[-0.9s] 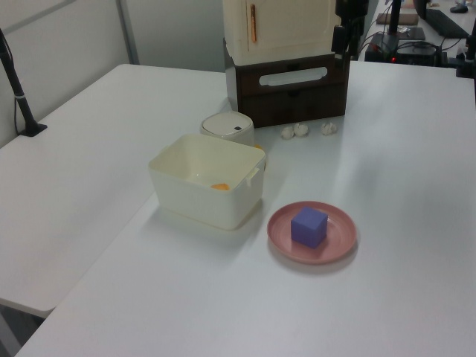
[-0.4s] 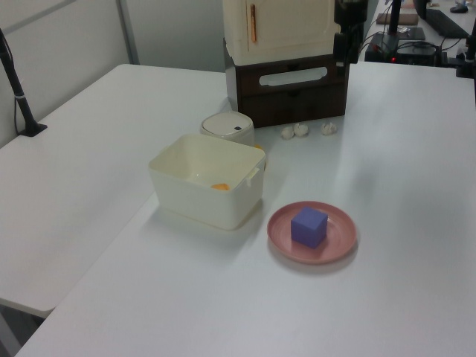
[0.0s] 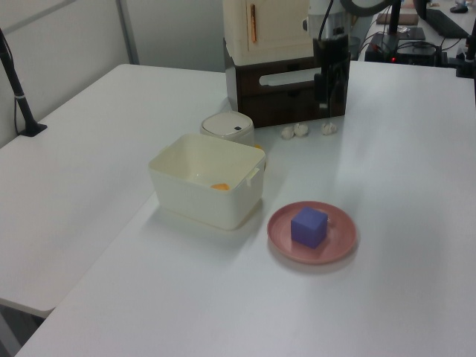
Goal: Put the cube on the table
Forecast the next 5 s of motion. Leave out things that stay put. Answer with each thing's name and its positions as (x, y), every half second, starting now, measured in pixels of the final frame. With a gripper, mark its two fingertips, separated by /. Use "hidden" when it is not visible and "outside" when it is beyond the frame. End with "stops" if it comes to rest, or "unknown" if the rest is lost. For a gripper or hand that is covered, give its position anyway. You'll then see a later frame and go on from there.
purple cube: (309, 227) (309, 227) (307, 224) (295, 230) (290, 232) (289, 232) (290, 233) (285, 236) (281, 238) stops
pink plate: (312, 232) (312, 232) (310, 227) (300, 234) (295, 238) (295, 238) (295, 238) (290, 241) stops
gripper: (340, 103)/(327, 116) (338, 178)/(322, 199) (327, 215)/(313, 237) (318, 209)/(307, 223) (316, 197)/(296, 218) (308, 207)/(284, 227) (303, 219)/(281, 240) (295, 228)/(287, 234) (284, 223)/(284, 223) (294, 172)/(292, 174) (310, 156)/(296, 172)

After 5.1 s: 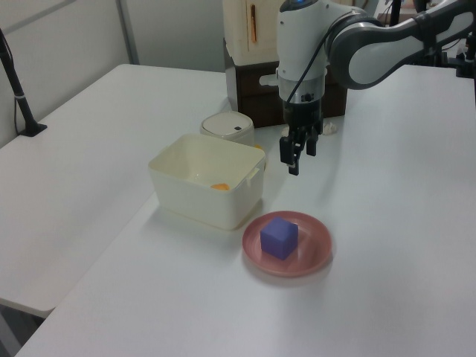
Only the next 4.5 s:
purple cube: (280, 238) (280, 238) (279, 238) (276, 236) (277, 235) (277, 234) (283, 219) (304, 178) (321, 156) (326, 153)
gripper: (311, 156)/(295, 173) (303, 183)/(283, 204) (296, 220)/(277, 244) (292, 217)/(271, 239) (287, 213)/(265, 234) (288, 224)/(266, 245) (282, 217)/(268, 230) (306, 165)/(295, 178) (329, 152)/(319, 165) (334, 118)/(318, 137)

